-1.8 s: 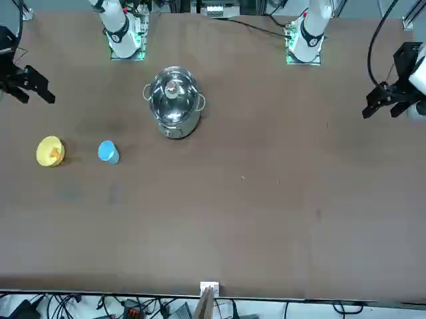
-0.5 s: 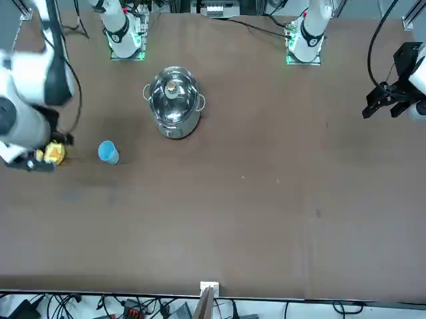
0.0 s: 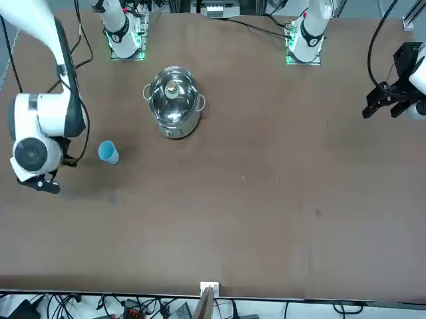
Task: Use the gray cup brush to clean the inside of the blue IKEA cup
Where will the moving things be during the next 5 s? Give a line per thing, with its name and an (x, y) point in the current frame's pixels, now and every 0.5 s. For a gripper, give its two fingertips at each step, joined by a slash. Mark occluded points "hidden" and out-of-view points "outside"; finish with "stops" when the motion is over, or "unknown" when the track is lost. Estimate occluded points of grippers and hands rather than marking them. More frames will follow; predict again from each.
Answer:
left gripper: (77, 163)/(52, 163) (77, 163)/(55, 162) (73, 160)/(54, 161) (70, 156)/(52, 160) (66, 154)/(52, 159) (62, 154)/(53, 157) (60, 154)/(55, 157) (59, 154)/(55, 157) (57, 156)/(53, 159) (58, 158)/(53, 161) (70, 153)/(67, 157)

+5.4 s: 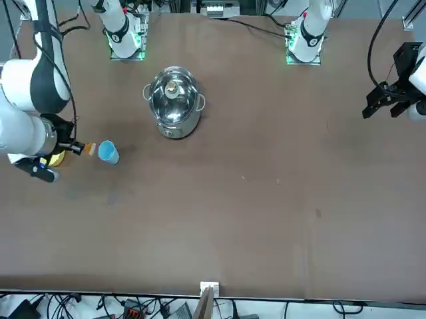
orange cup brush: (85, 148) (92, 149) (96, 149) (98, 147) (99, 145) (99, 150) (102, 154) (107, 149) (103, 146) (99, 149) (101, 154)
left gripper: (84, 145)/(81, 151) (92, 144)/(89, 150) (97, 144)/(94, 148) (98, 142)/(96, 147) (100, 141)/(97, 146) (100, 146)/(97, 150) (103, 150)/(100, 154) (109, 145)/(106, 149) (105, 142)/(102, 147) (100, 145)/(97, 150) (103, 151)/(100, 155)

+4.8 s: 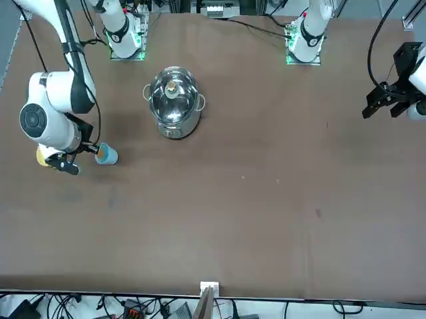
orange cup brush: (97, 152) (105, 156) (102, 155) (99, 155) (96, 154) (104, 156) (104, 147) (101, 146) (98, 150) (97, 157) (83, 152)
left gripper: (99, 148)/(96, 153) (107, 153)/(104, 158) (104, 153)/(101, 158) (101, 153)/(98, 158) (97, 153)/(95, 158) (106, 154)/(103, 159) (106, 146)/(104, 151) (102, 145)/(100, 150) (99, 149)/(97, 154) (97, 155)/(94, 161) (83, 149)/(80, 155)

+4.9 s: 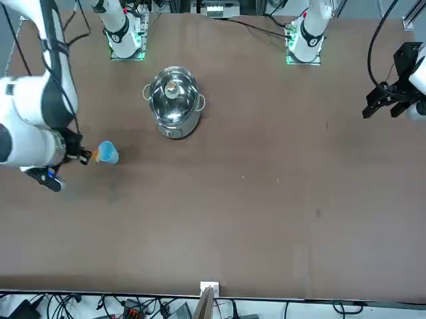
orange cup brush: (91, 155) (61, 142) (58, 146) (55, 150) hidden hidden hidden hidden hidden (55, 156) (55, 156)
left gripper: (90, 152)/(87, 158) (61, 141)/(59, 147) (59, 145)/(56, 150) (58, 149)/(53, 153) (56, 151)/(51, 154) (55, 153)/(50, 155) (56, 154)/(52, 157) (64, 156)/(49, 160) (69, 161)/(49, 163) (72, 168)/(51, 166) (66, 161)/(51, 160)

